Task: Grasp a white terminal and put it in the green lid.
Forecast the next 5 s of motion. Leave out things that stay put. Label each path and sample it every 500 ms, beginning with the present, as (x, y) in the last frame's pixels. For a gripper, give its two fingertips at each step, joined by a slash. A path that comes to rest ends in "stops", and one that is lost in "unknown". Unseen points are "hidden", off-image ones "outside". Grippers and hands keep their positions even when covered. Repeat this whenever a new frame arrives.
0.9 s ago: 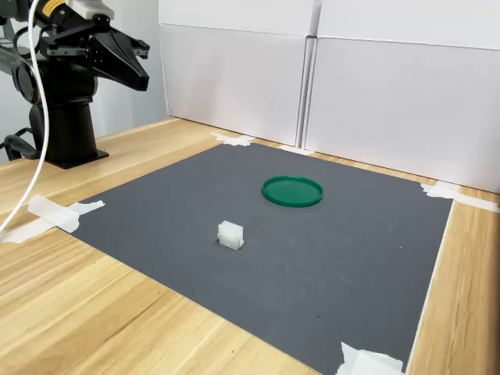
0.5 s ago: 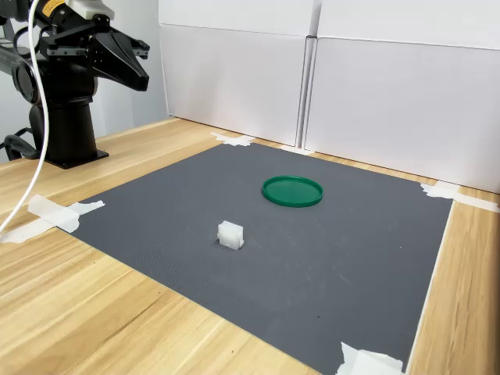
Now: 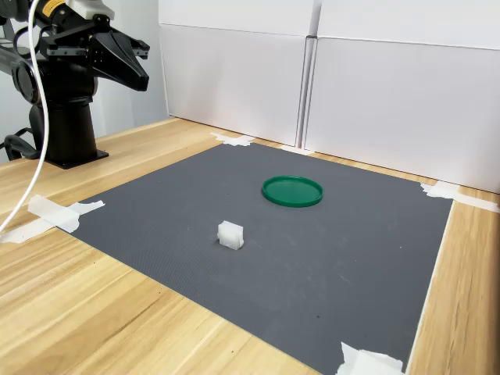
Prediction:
white terminal block: (230, 235) (230, 235) (230, 235) (230, 235) (230, 235) (230, 235) (230, 235) (230, 235) (230, 235) (233, 234) (261, 197)
gripper: (144, 86)/(144, 86) (144, 86)/(144, 86) (154, 77)/(154, 77) (196, 86)/(196, 86) (208, 148)/(208, 148) (242, 156)/(230, 166) (259, 159)/(244, 177) (223, 190)/(207, 220) (226, 211)/(220, 248) (223, 226)/(220, 248) (249, 200)/(250, 206)

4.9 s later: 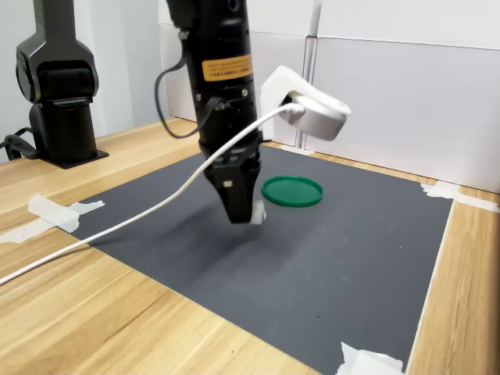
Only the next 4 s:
white terminal block: (252, 211) (296, 140) (295, 158) (293, 174) (287, 181) stops
gripper: (236, 217)/(235, 223) (289, 139)/(292, 142) (284, 157)/(288, 160) (283, 174)/(287, 177) (274, 165)/(299, 185) (310, 106)/(332, 113) (312, 12)/(312, 12) (226, 37)/(226, 37) (163, 32)/(163, 32)

